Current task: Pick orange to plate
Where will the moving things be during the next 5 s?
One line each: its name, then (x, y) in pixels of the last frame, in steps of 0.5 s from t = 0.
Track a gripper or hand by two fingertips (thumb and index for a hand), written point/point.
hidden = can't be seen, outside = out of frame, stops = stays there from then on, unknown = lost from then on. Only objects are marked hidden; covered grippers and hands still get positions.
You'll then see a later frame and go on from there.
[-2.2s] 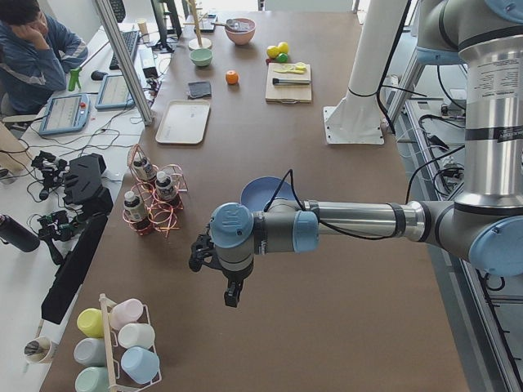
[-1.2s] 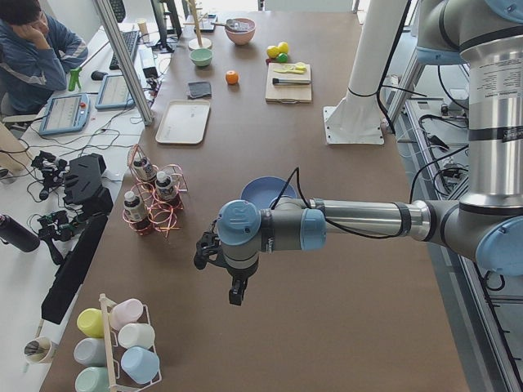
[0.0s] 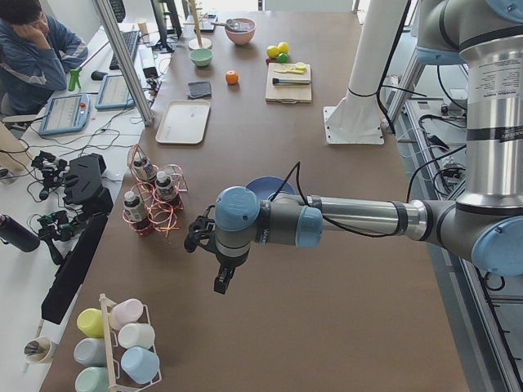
blue plate: (269, 197) (269, 197) (269, 197) (269, 197) (269, 197) (269, 197) (270, 193) (272, 189) (258, 162) (247, 137) (247, 127)
robot's left gripper: (224, 287)/(236, 257) (218, 283)/(233, 254) (224, 254)/(237, 225) (224, 244)/(235, 217) (245, 249)/(251, 225) (254, 237)/(258, 217) (256, 228)/(259, 216) (260, 219)/(261, 219) (254, 190)/(254, 189) (234, 156)/(234, 155) (243, 137)/(243, 136)
robot's right gripper: (260, 8)/(259, 2) (258, 8)/(257, 1) (252, 4)/outside (253, 13)/(250, 7) (252, 19)/(251, 14) stops

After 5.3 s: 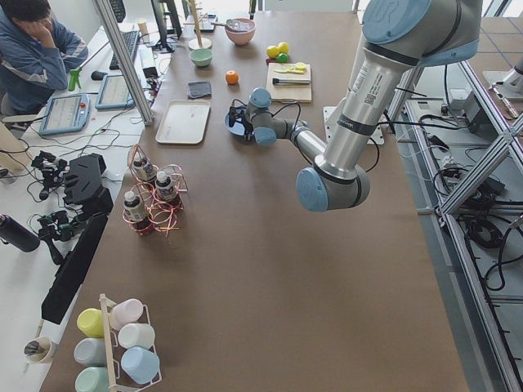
orange: (232, 78) (232, 78) (232, 78) (232, 78) (232, 78) (232, 78) (232, 78) (232, 78) (232, 78) (234, 88) (237, 98)
robot's left gripper: (245, 138)/(245, 138) (242, 139)/(242, 135) (222, 161)/(226, 143) (200, 218)/(211, 196) (201, 274)/(214, 246) (218, 279)/(229, 251) (221, 279)/(232, 250) stops
robot's right gripper: (251, 21)/(250, 16) (251, 22)/(250, 16) (244, 32)/(244, 26) (238, 48)/(239, 40) (239, 56)/(240, 48) (235, 68)/(237, 60) (229, 77)/(231, 68) (229, 81)/(230, 72) (231, 84)/(232, 75) (230, 84)/(231, 77) (228, 92)/(231, 85)

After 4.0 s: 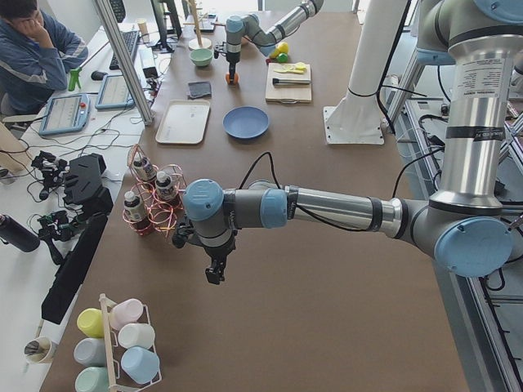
orange: (232, 78) (234, 87) (236, 97) (239, 107) (247, 117) stops
hand on the left: (19, 24)/(27, 18) (24, 26)/(31, 20) (29, 28)/(35, 23) (33, 30)/(38, 25) (65, 68)/(69, 66) (69, 72)/(74, 72) (69, 72)/(74, 73) (69, 72)/(74, 73) (69, 72)/(74, 73) (68, 66)/(73, 67) (60, 41)/(67, 39)
hand on the right: (35, 20)/(38, 12) outside outside outside (68, 64)/(66, 69) (71, 64)/(74, 70) (74, 65)/(80, 72) (74, 65)/(80, 72) (74, 65)/(80, 72) (73, 61)/(79, 68) (69, 49)/(74, 51)
robot's left gripper: (221, 279)/(232, 250) (222, 280)/(233, 251) (223, 280)/(233, 252) (223, 280)/(233, 252) (226, 283)/(236, 254) (227, 283)/(237, 254) (228, 284)/(237, 255) (233, 290)/(242, 260) stops
robot's right gripper: (231, 84)/(232, 75) (230, 84)/(231, 77) (228, 91)/(230, 84) (236, 114)/(240, 105) (246, 125)/(249, 116) (246, 127)/(249, 117) (239, 120)/(243, 109) (218, 82)/(221, 72) (224, 37)/(223, 29) (245, 14)/(241, 6) (257, 4)/outside

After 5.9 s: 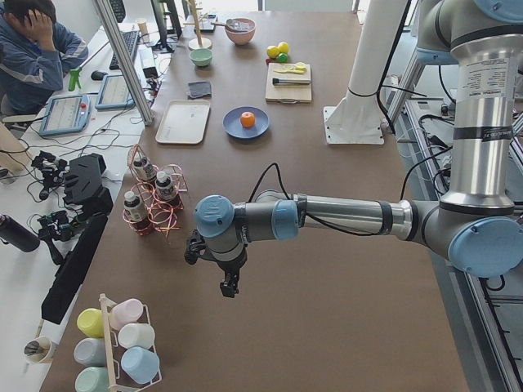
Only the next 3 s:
green-handled reacher tool: (87, 65) (87, 65) (85, 64) (81, 61) stops
hand on the left: (23, 21)/(30, 11) (26, 24)/(31, 16) (33, 33)/(37, 28) (45, 54)/(54, 53) (56, 72)/(68, 74) stops

